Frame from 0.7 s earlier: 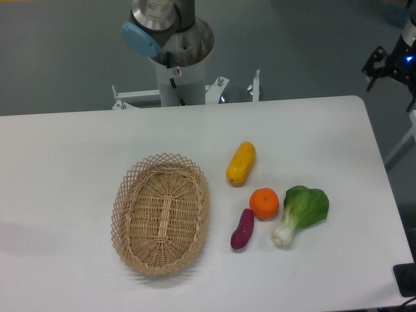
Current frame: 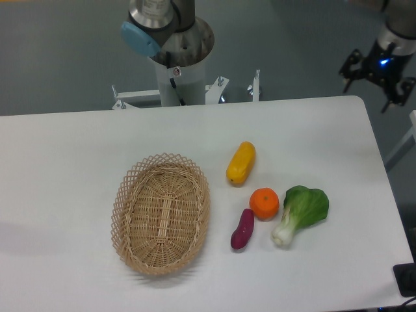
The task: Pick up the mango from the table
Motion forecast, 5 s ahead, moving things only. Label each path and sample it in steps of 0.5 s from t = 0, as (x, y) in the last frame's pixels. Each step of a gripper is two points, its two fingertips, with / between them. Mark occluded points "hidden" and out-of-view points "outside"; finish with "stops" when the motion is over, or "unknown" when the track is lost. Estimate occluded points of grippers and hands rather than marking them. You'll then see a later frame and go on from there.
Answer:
yellow mango: (241, 163) (241, 163) (241, 163) (241, 163) (241, 163) (241, 163) (240, 163) (244, 165) (269, 158) (304, 142) (333, 128)
gripper: (384, 109)/(349, 90) (329, 126)/(296, 113) (281, 147)/(248, 137) (254, 166)/(224, 152) (250, 169)/(222, 155) (248, 171)/(220, 157) (247, 172)/(226, 161) (247, 173)/(230, 164) (271, 168)/(254, 158) (309, 151)/(292, 143) (348, 131)/(331, 121)

